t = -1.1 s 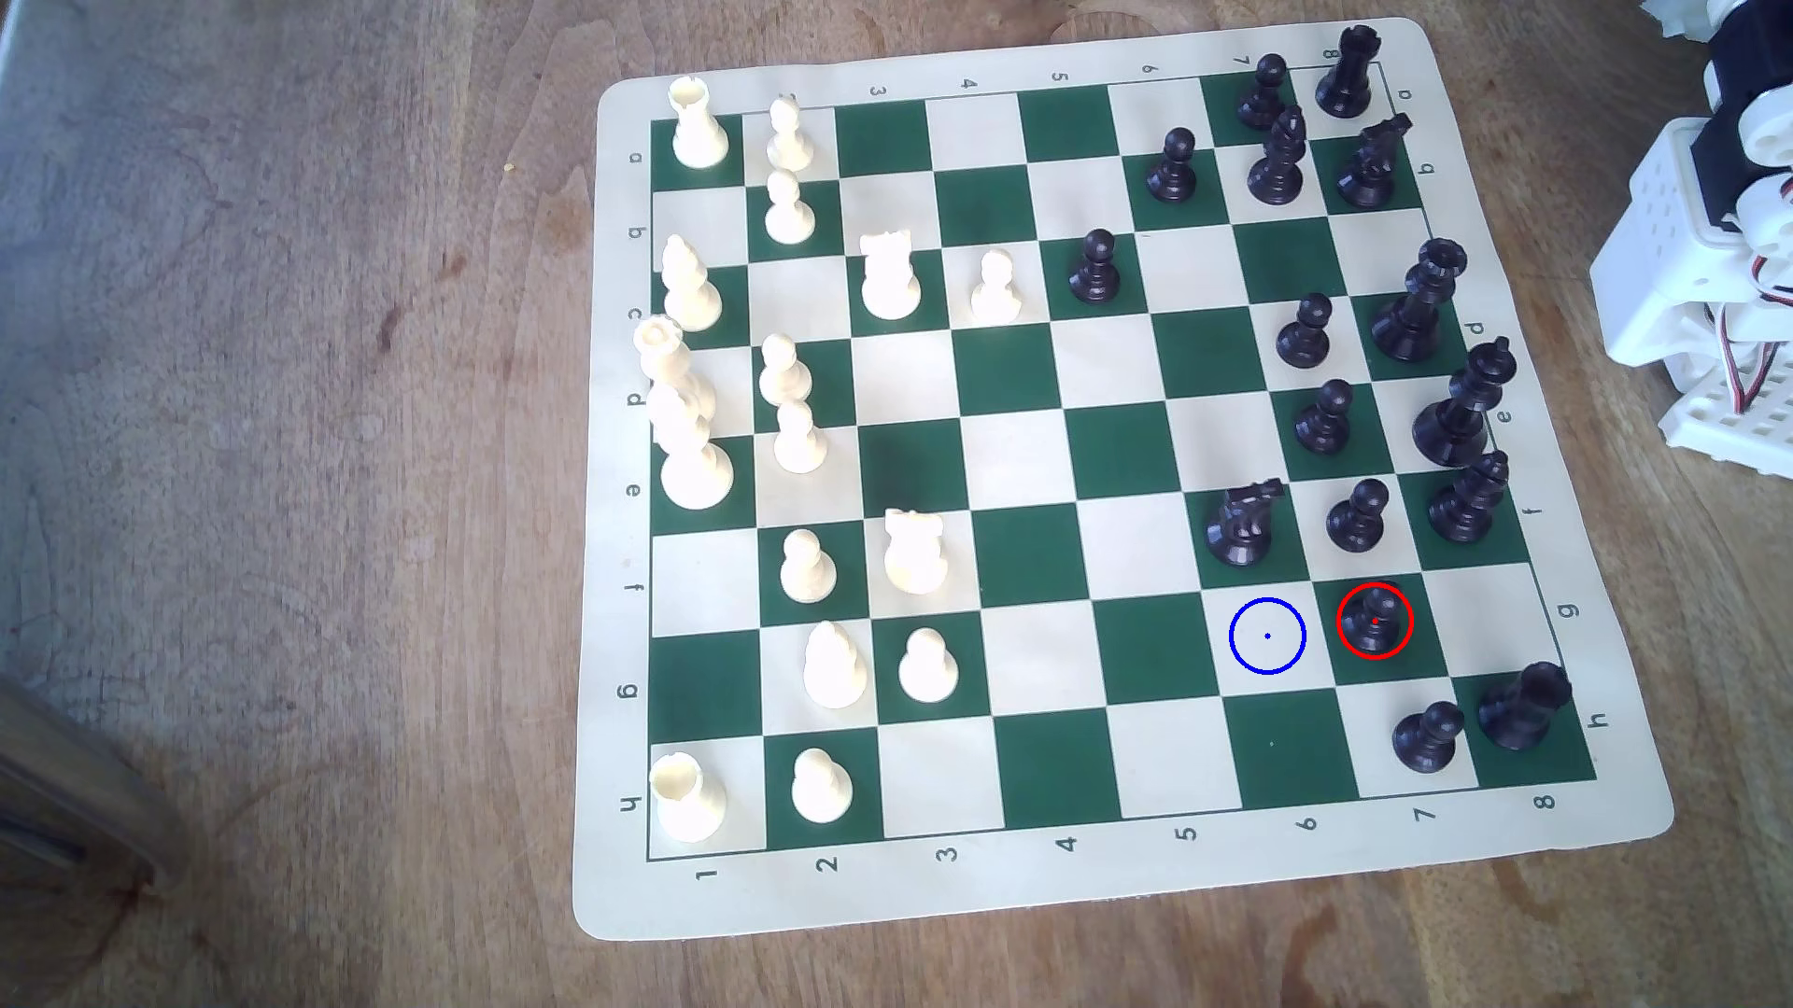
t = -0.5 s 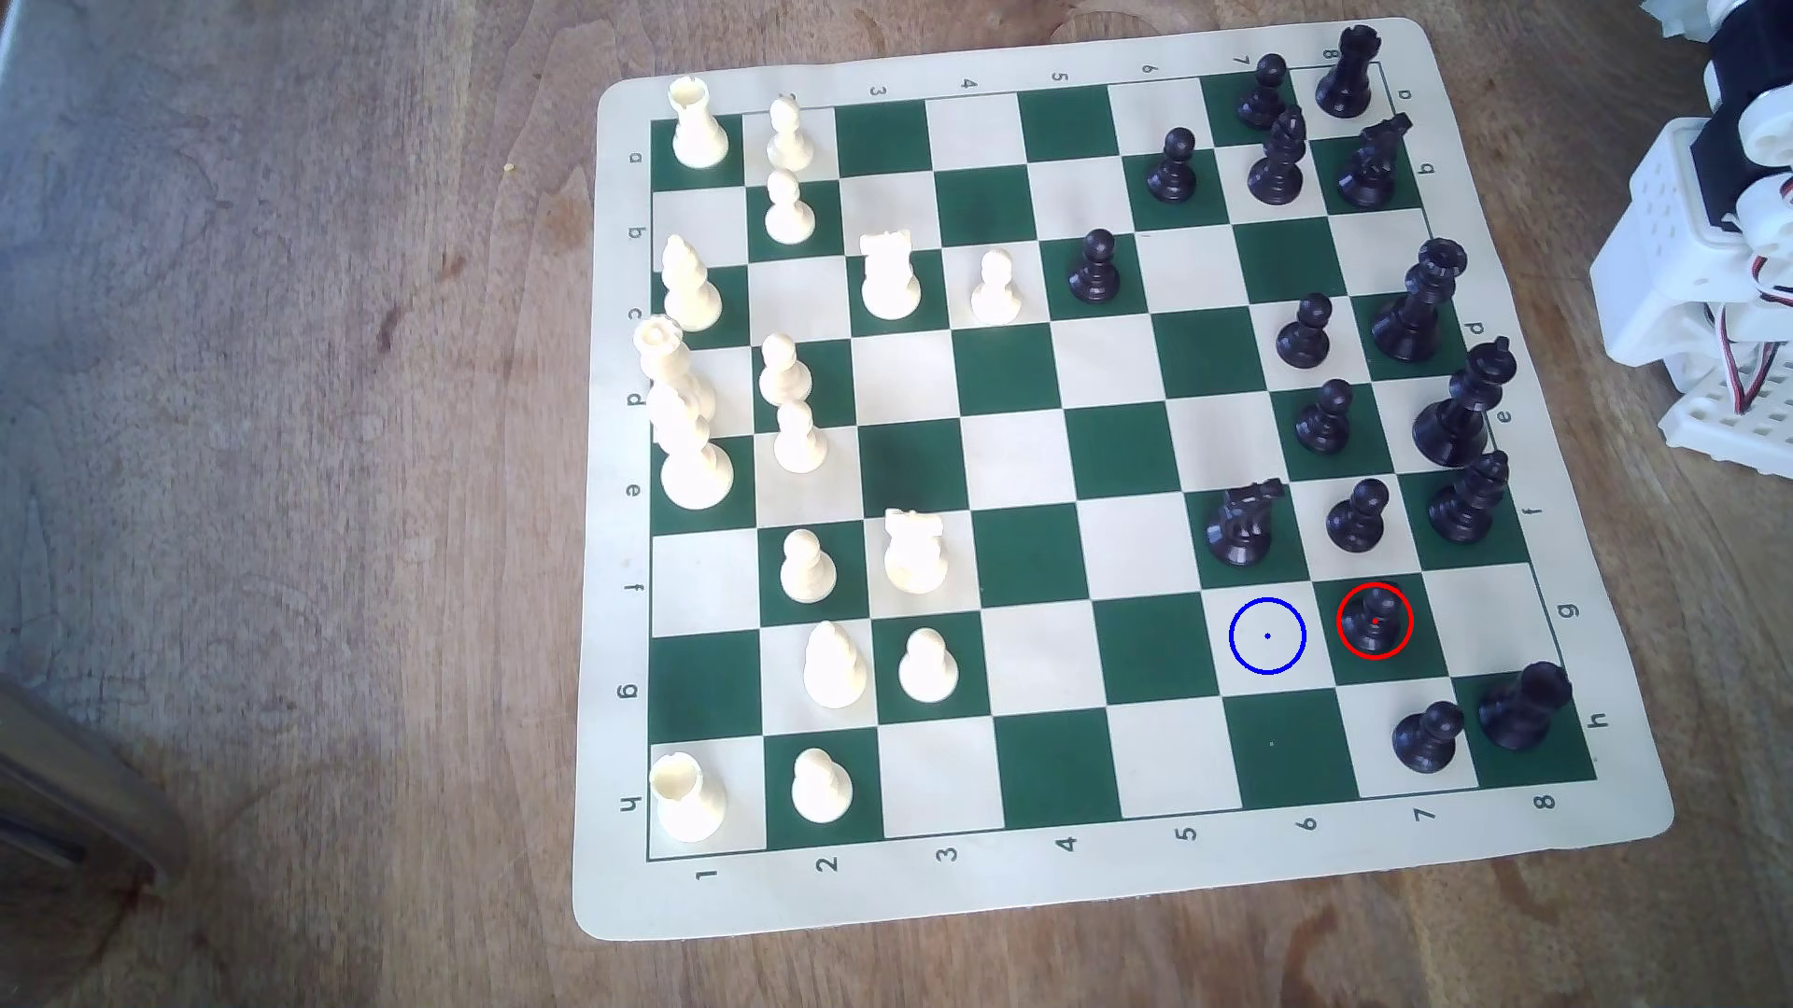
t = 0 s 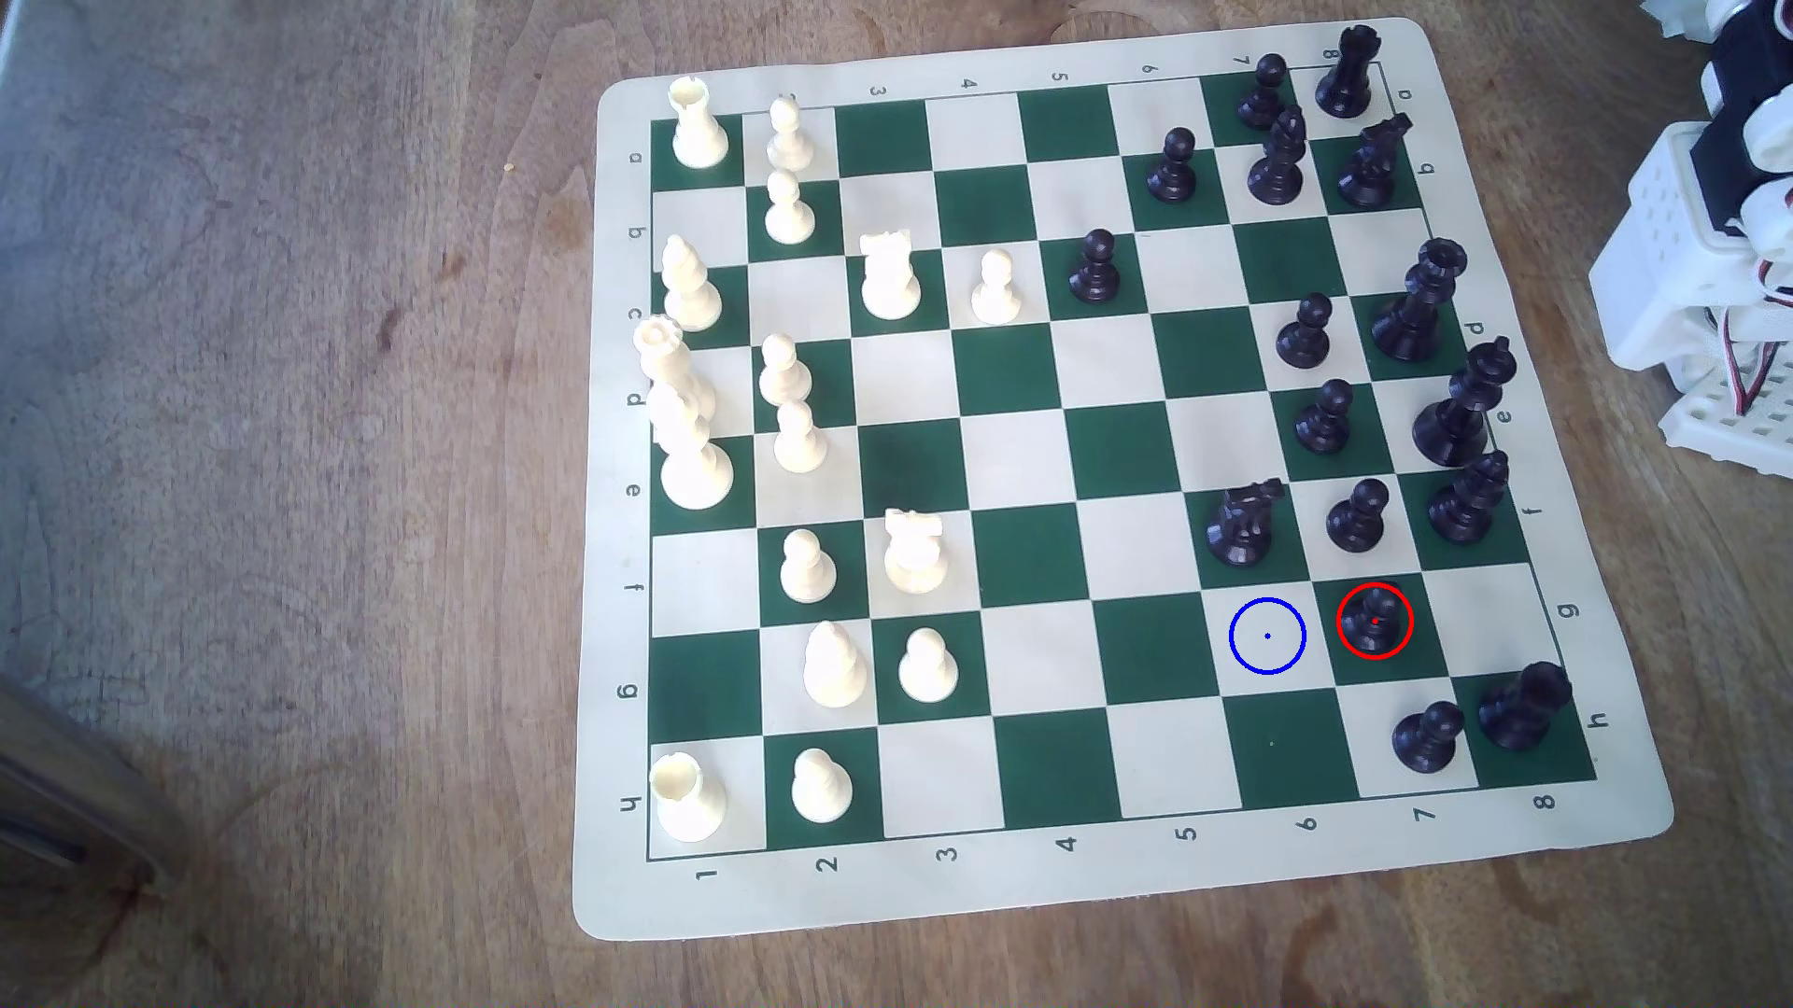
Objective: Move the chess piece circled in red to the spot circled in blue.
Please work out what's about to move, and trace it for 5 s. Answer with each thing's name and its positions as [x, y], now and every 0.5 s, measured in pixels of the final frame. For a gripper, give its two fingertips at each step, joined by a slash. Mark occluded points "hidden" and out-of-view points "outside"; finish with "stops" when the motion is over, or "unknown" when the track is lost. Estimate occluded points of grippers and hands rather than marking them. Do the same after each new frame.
gripper: outside [1171, 65]/[1176, 101] [1286, 331]/[1324, 402] [1446, 550]/[1502, 611] [1392, 603]/[1449, 669] [1364, 579]/[1416, 645] [1345, 584]/[1390, 644] [1355, 588]/[1387, 632] [1356, 592]/[1388, 634] [1352, 595]/[1395, 651] [1346, 592]/[1360, 611]

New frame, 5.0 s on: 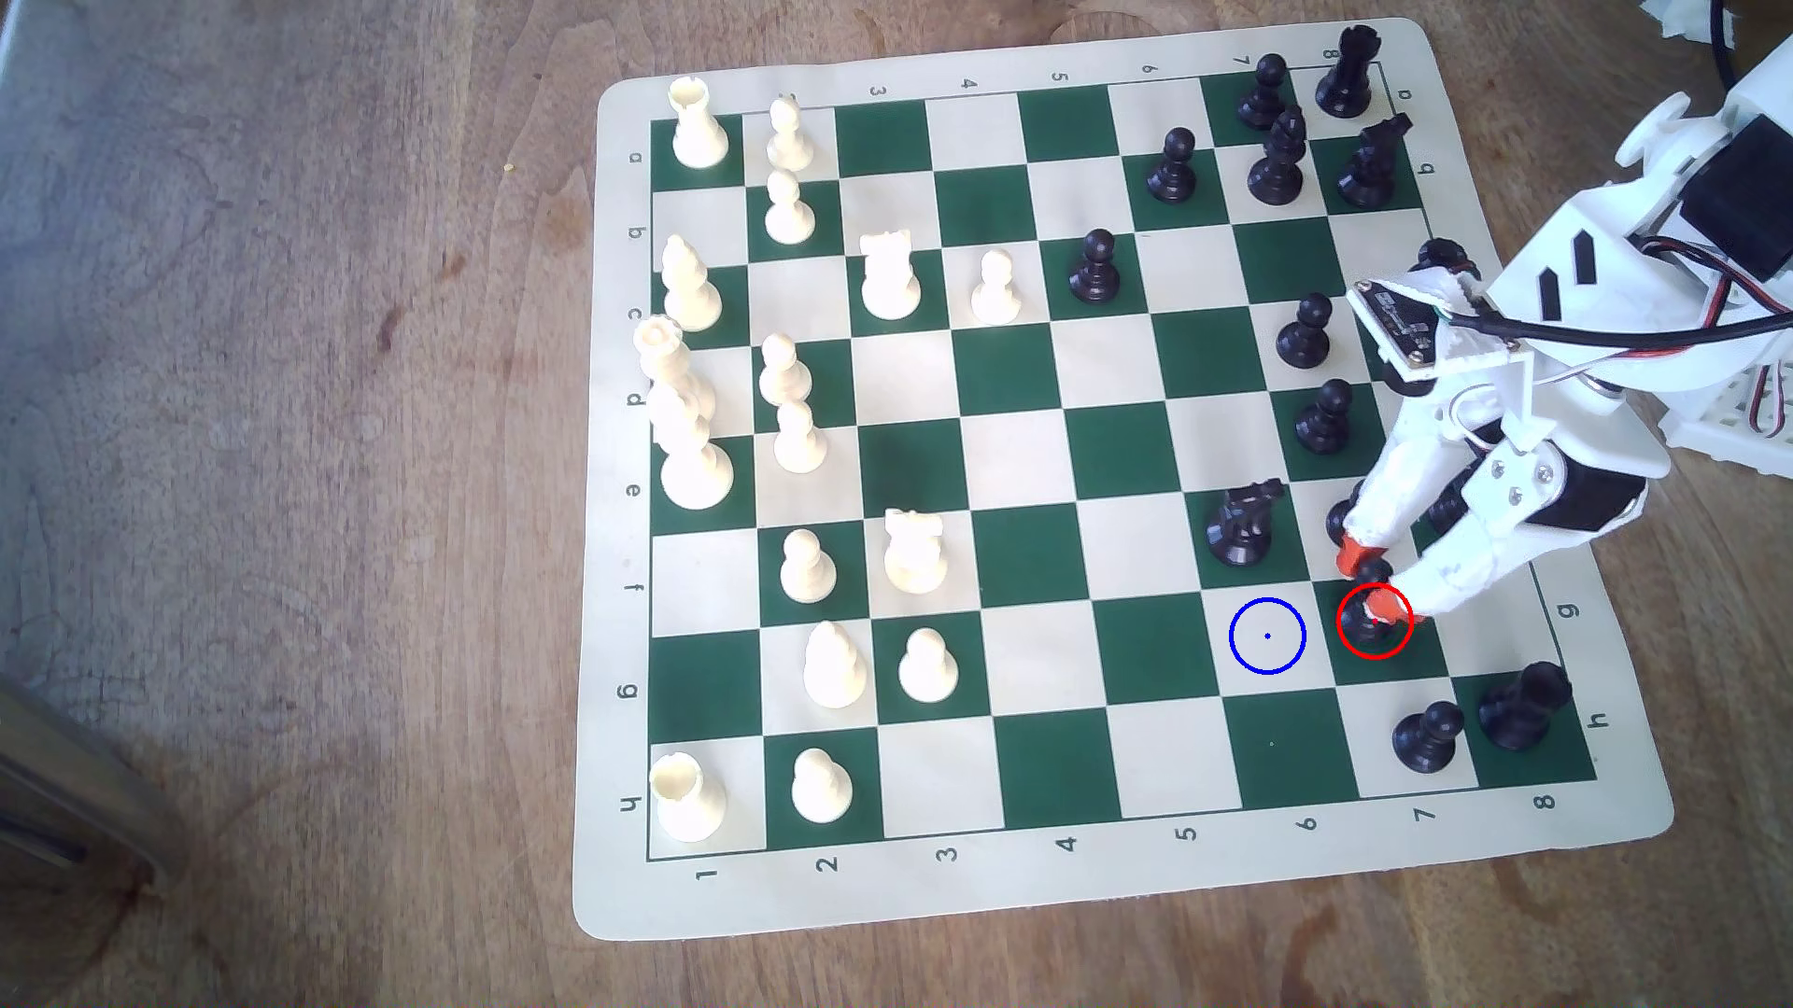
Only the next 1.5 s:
black pawn: [1373, 605] [1373, 574] [1306, 609] [1266, 630]
gripper: [1346, 592]/[1360, 611] [1357, 565]/[1369, 580] [1272, 623]/[1282, 639] [1241, 620]/[1250, 636]

